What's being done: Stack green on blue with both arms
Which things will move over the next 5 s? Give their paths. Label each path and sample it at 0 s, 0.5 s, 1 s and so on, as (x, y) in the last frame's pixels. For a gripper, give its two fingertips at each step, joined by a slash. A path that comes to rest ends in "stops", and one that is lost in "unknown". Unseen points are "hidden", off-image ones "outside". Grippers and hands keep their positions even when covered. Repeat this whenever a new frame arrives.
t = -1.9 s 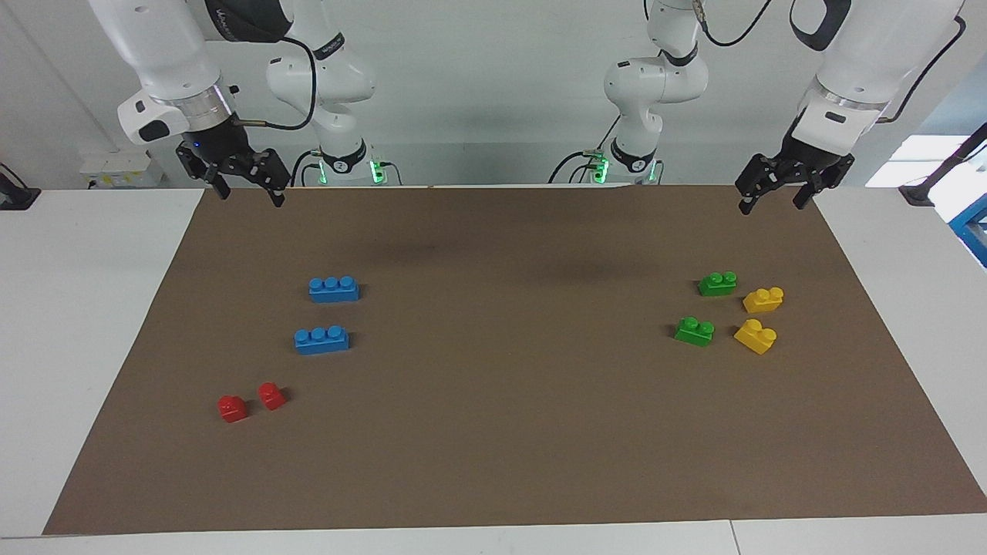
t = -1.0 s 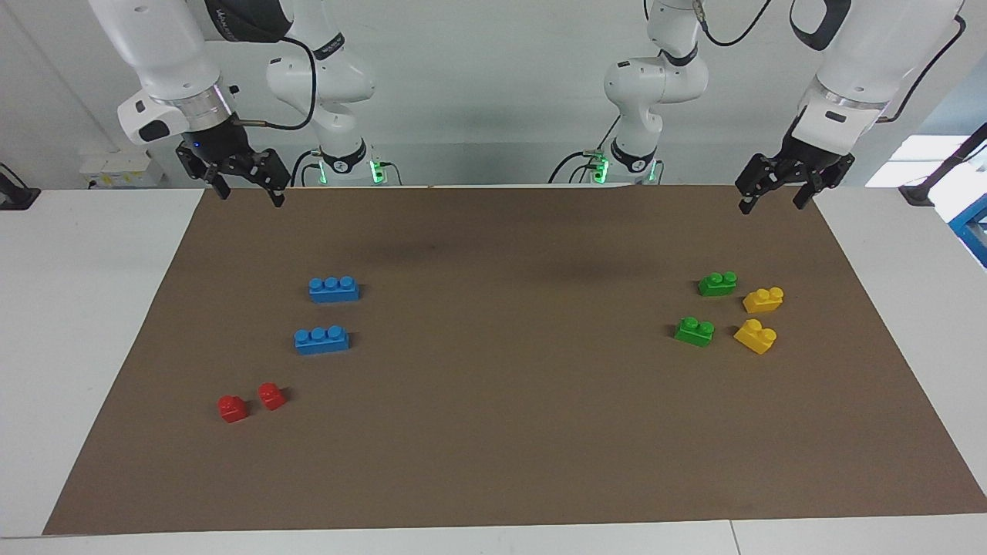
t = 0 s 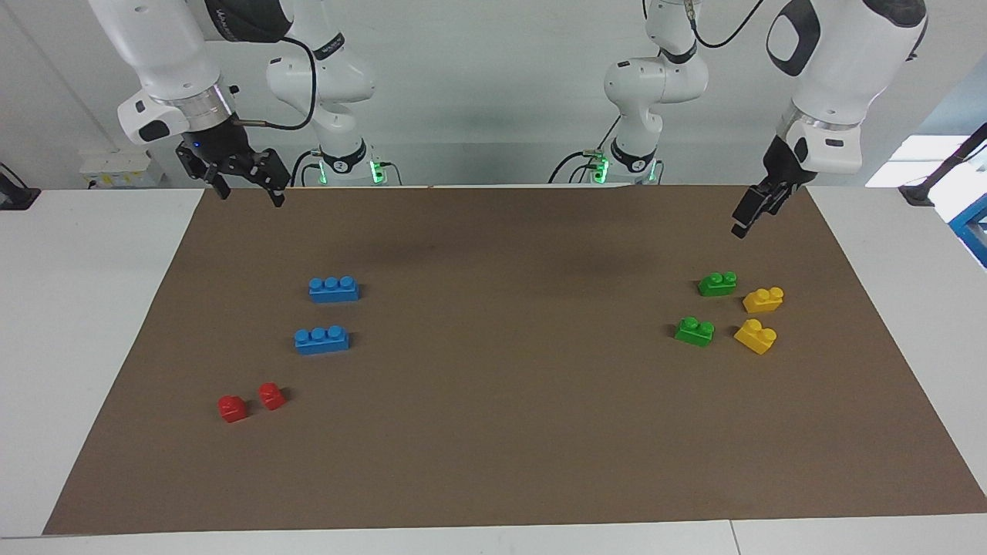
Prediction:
green two-stud brick: (694, 331) (694, 331) (694, 331) (694, 331) (694, 331) (694, 331) (693, 331) (699, 330) (697, 304) (683, 269) (670, 252)
robot's left gripper: (742, 233)/(771, 212) (711, 269)/(726, 241) (704, 310)/(707, 279) (706, 333)/(706, 301) (706, 345)/(703, 312) (703, 351)/(700, 318) (703, 347)/(702, 330) (708, 347)/(707, 335) (718, 320)/(718, 306) (695, 289)/(694, 274) (686, 266)/(684, 252)
robot's right gripper: (228, 195)/(278, 203) (228, 195)/(278, 203) (228, 195)/(278, 203) (214, 195)/(263, 204) (201, 195)/(249, 205) (222, 214)/(255, 234) (278, 266)/(276, 303) (290, 305)/(287, 344) (294, 317)/(297, 355) (299, 326)/(302, 363) (301, 333)/(305, 370)

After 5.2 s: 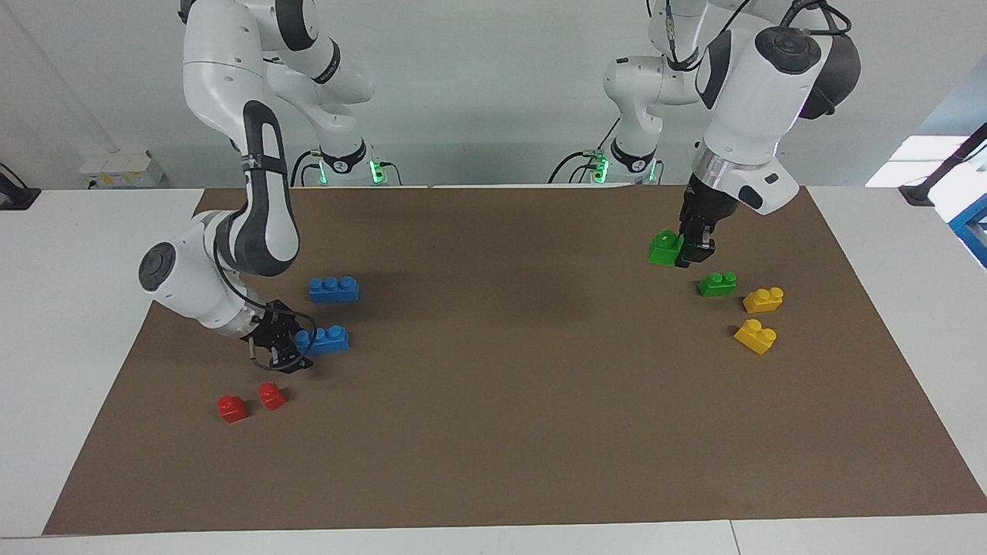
green two-stud brick: (666, 248) (663, 248) (663, 248) (663, 248) (659, 248) (601, 253) (543, 261) (507, 276) (483, 292) (482, 298) (483, 304)
blue three-stud brick: (321, 339) (325, 333) (380, 309) (475, 289) (483, 310) (485, 318) stops
robot's left gripper: (683, 265)/(682, 251) (679, 264)/(678, 250) (679, 264)/(677, 250) (679, 264)/(677, 250) (675, 264)/(673, 250) (615, 269)/(614, 255) (555, 275)/(554, 263) (517, 287)/(516, 275) (494, 304)/(493, 291) (493, 309)/(492, 297) (495, 317)/(494, 306)
robot's right gripper: (305, 338)/(308, 366) (316, 337)/(320, 349) (365, 312)/(368, 327) (464, 290)/(466, 304) (472, 309)/(473, 322) (476, 317)/(476, 330) stops

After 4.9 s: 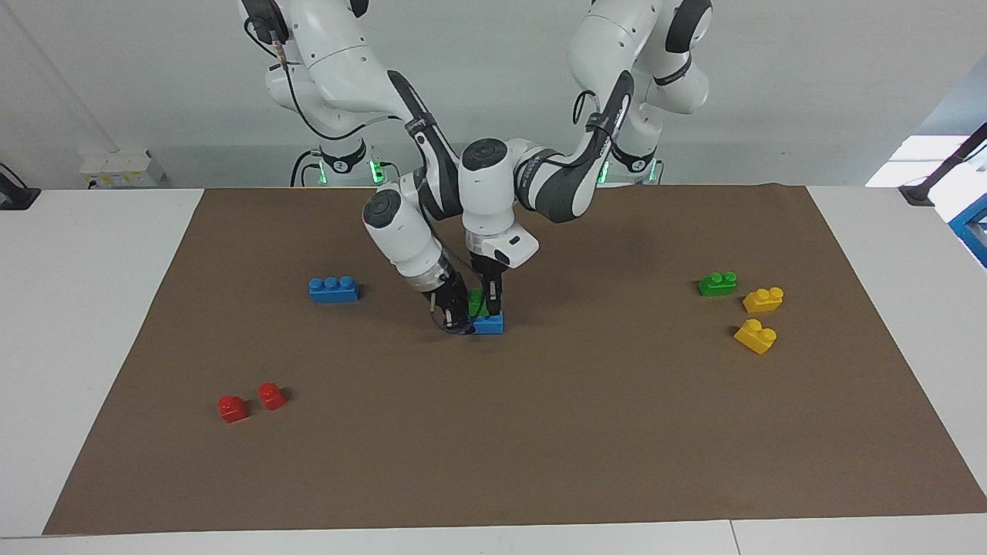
robot's left gripper: (494, 315)/(493, 304) (496, 322)/(496, 311) (499, 328)/(500, 306) (530, 340)/(531, 308) (603, 358)/(605, 324) (653, 354)/(674, 323) (698, 314)/(735, 294) (742, 255)/(789, 246) (743, 208)/(793, 201) stops
robot's right gripper: (471, 320)/(471, 332) (471, 320)/(471, 332) (471, 320)/(471, 332) (467, 315)/(467, 339) (463, 314)/(465, 339) (414, 315)/(423, 341) (315, 321)/(349, 334) (265, 326)/(303, 334) (232, 280)/(278, 283) (224, 225)/(274, 225) (225, 226)/(275, 226)

